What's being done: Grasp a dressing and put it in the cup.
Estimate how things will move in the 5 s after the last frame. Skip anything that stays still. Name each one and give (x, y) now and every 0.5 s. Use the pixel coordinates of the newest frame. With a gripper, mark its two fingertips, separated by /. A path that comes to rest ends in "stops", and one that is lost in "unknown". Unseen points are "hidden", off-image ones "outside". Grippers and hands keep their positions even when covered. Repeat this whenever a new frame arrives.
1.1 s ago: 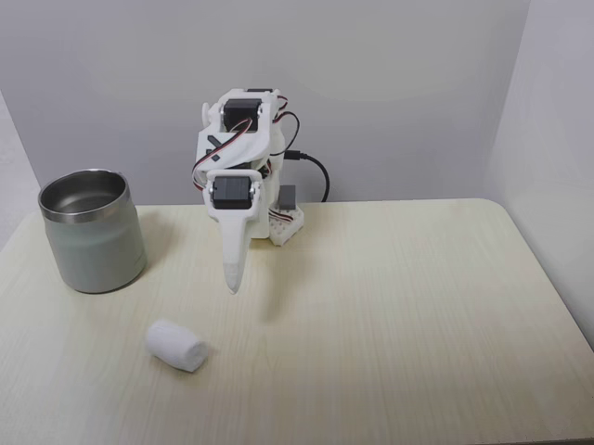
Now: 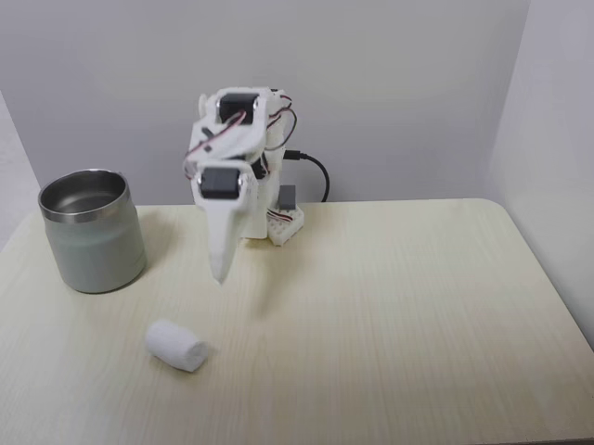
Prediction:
white gauze roll: (176, 346) (176, 346) (176, 346) (176, 346) (178, 347) (181, 343) (175, 305) (152, 235) (116, 207) (80, 179) hidden
white robot gripper: (221, 284)/(225, 274) (195, 289)/(214, 270) (169, 294)/(202, 266) (143, 329)/(186, 291) (143, 369)/(175, 330) (160, 358)/(175, 331) (154, 317)/(170, 293) (133, 250)/(153, 227) (96, 216)/(123, 199) (59, 183)/(92, 171) (46, 175)/(87, 164)

